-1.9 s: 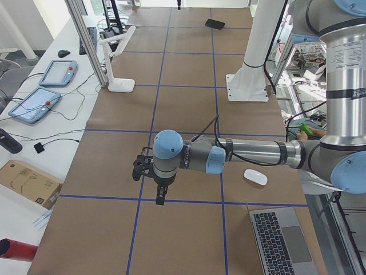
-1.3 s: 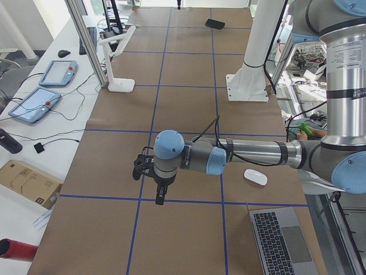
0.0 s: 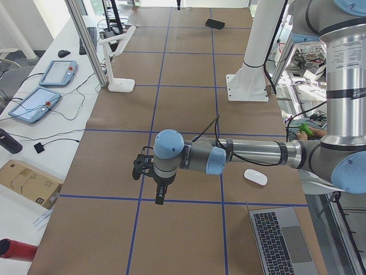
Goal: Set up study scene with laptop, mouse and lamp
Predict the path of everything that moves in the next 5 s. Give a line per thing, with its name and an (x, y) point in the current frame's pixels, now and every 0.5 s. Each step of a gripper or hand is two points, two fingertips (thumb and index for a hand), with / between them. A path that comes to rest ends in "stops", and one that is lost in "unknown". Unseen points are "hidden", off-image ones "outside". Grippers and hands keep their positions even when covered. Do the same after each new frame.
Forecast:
grey laptop: (278, 243) (278, 243) (278, 243) (278, 243) (278, 243) (278, 243) (278, 243) (278, 243) (274, 243) (250, 244) (226, 244)
robot's left gripper: (162, 202)/(166, 181) (182, 218)/(180, 196) (217, 231)/(203, 210) (241, 239)/(220, 223) (250, 241)/(226, 232) (262, 243)/(237, 237) (266, 242)/(242, 238) (264, 243)/(248, 240) (258, 238)/(253, 237) (248, 227)/(246, 226) (219, 216)/(217, 215)
robot's right gripper: (180, 11)/(179, 6) (179, 13)/(178, 8) (179, 15)/(177, 10) (179, 16)/(177, 11) (178, 17)/(176, 13) stops

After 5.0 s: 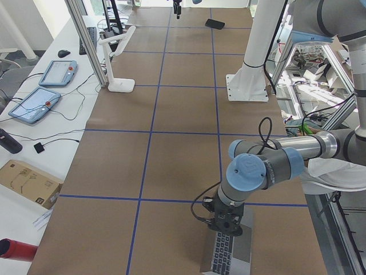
grey laptop: (228, 245) (192, 198) (162, 153) (174, 120) (182, 94) (181, 90) (179, 86) (175, 85) (168, 85) (163, 85) (160, 85)
robot's left gripper: (220, 217)/(219, 216) (172, 178)/(171, 178) (151, 123)/(150, 122) (160, 81)/(158, 80) (175, 64)/(174, 64) (177, 59)/(176, 59) (171, 59)/(170, 59) (163, 62)/(163, 62) (158, 63)/(157, 63) (153, 64)/(152, 64) (150, 64)/(149, 64)

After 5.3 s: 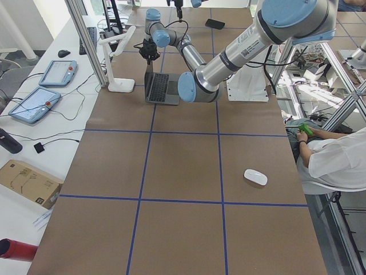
robot's left gripper: (149, 65)/(148, 64) (148, 65)/(147, 65) (149, 65)/(146, 65) (152, 66)/(140, 63) (158, 77)/(145, 73) (166, 105)/(154, 96) (165, 136)/(159, 122) (163, 168)/(166, 151) (167, 187)/(172, 169) (172, 184)/(177, 165) (174, 177)/(178, 158)
robot's right gripper: (181, 23)/(179, 18) (181, 23)/(179, 18) (181, 23)/(179, 18) (180, 23)/(178, 18) (180, 23)/(178, 18) (183, 23)/(182, 18) (190, 22)/(187, 17) (190, 21)/(187, 16) (195, 21)/(191, 16) (202, 21)/(198, 19) (207, 20)/(202, 18)

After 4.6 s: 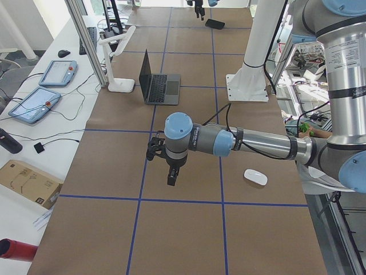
human hand on the right: (307, 127)/(303, 128) (307, 127)/(303, 128) (307, 127)/(303, 128) (306, 127)/(303, 128) (306, 127)/(302, 128) (304, 127)/(300, 128) (301, 127)/(298, 128) (298, 128)/(295, 128) (296, 128)/(293, 128) (296, 128)/(293, 128) outside
robot's left gripper: (173, 183)/(178, 164) (174, 177)/(178, 158) (174, 175)/(178, 157) (174, 173)/(178, 154) (174, 170)/(178, 152) (174, 169)/(177, 150) (173, 168)/(177, 149) (174, 167)/(177, 148) (174, 166)/(178, 147) stops
robot's right gripper: (203, 21)/(199, 19) (207, 19)/(202, 18) (206, 15)/(201, 15) (207, 12)/(202, 13) (210, 14)/(206, 15) (209, 15)/(205, 17) (208, 16)/(204, 18) (209, 17)/(206, 19) (210, 18)/(207, 21) stops

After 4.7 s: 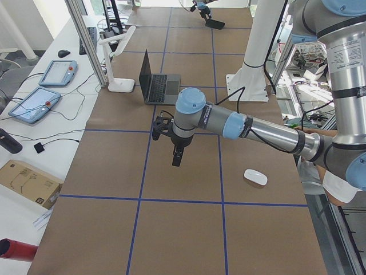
black mouse pad: (215, 24) (215, 24) (215, 25) (215, 25) (213, 25) (209, 25) (198, 26) (190, 29) (188, 40) (185, 50) (183, 56)
robot's left gripper: (175, 164)/(179, 146) (177, 163)/(180, 145) (178, 163)/(181, 144) (180, 162)/(183, 144) (182, 161)/(185, 143) (183, 162)/(186, 143) (183, 164)/(186, 145) stops
robot's right gripper: (211, 19)/(208, 22) (213, 19)/(209, 22) (212, 21)/(209, 23) (210, 24)/(209, 25) (209, 24)/(209, 24) (206, 22)/(206, 22) (196, 20)/(196, 20) (187, 24)/(187, 24) (186, 35)/(186, 35) (181, 45)/(181, 45) (176, 53)/(176, 53)

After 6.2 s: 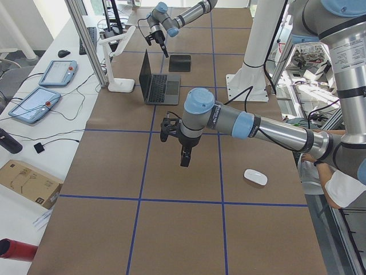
robot's left gripper: (183, 164)/(185, 146) (183, 164)/(185, 145) (183, 164)/(185, 146) (184, 164)/(186, 146) (184, 164)/(186, 145) (184, 164)/(185, 145) (184, 167)/(185, 148) (201, 170)/(205, 153) (216, 174)/(222, 158) (218, 173)/(225, 158) (221, 171)/(229, 157)
robot's right gripper: (165, 53)/(167, 58) (160, 49)/(163, 55) (163, 43)/(165, 48) (165, 37)/(169, 39) (170, 27)/(173, 27) (173, 16)/(174, 14) (177, 12)/(175, 9) (178, 12)/(175, 9) (178, 13)/(175, 10) (177, 13)/(175, 10) (175, 15)/(173, 12)

